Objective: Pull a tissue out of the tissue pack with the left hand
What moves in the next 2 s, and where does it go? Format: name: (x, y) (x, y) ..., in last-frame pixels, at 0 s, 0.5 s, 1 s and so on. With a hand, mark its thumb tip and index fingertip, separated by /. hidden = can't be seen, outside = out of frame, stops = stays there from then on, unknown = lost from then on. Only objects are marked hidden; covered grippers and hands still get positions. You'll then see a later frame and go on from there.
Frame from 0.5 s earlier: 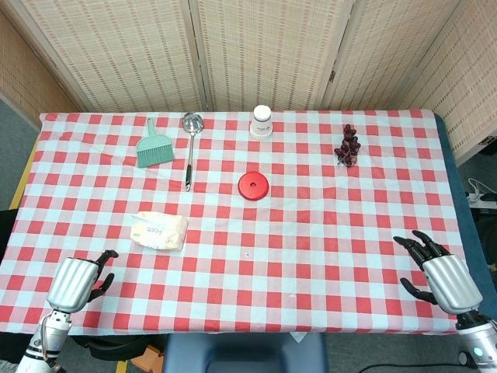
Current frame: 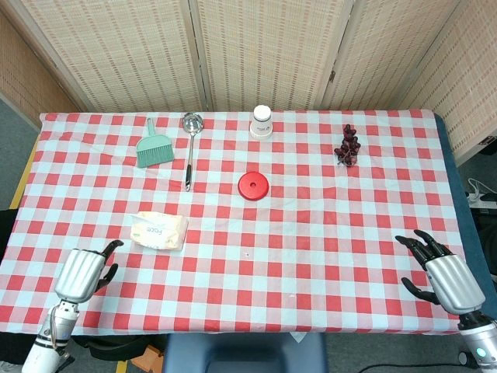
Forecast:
white tissue: (149, 221) (149, 221) (149, 221) (158, 223) (167, 207)
left robot hand: (116, 265)/(122, 243) (151, 240)/(162, 218) (159, 228)/(165, 212) (153, 220)/(156, 212) (163, 192)/(166, 184)

